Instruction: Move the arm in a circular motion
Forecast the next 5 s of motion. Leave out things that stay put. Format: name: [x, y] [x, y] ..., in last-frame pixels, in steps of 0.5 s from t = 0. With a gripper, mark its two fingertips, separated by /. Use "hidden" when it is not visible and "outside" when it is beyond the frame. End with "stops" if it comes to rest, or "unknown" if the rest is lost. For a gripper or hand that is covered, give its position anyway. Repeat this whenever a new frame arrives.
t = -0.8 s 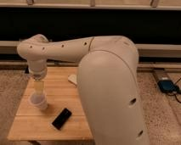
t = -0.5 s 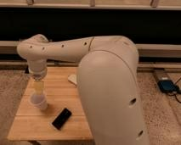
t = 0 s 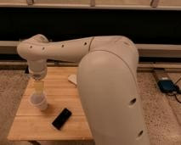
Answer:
robot's right gripper: [39, 97]/[41, 79] [39, 97]/[41, 79] [39, 97]/[41, 79] [39, 97]/[41, 79] [39, 97]/[41, 79] [34, 97]/[35, 78] [19, 106]/[20, 85] [27, 115]/[28, 92] [43, 126]/[47, 100] [61, 135]/[69, 107] [83, 132]/[91, 106]

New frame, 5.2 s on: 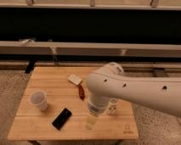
robot's right gripper: [88, 128]/[96, 104] [96, 116]/[103, 95] [95, 104]/[101, 86] [88, 93]/[93, 77] [77, 85]/[80, 69] [60, 79]/[61, 63] [44, 83]/[43, 65] [26, 95]/[21, 74] [26, 107]/[20, 83] [36, 112]/[34, 87] [47, 116]/[46, 90]

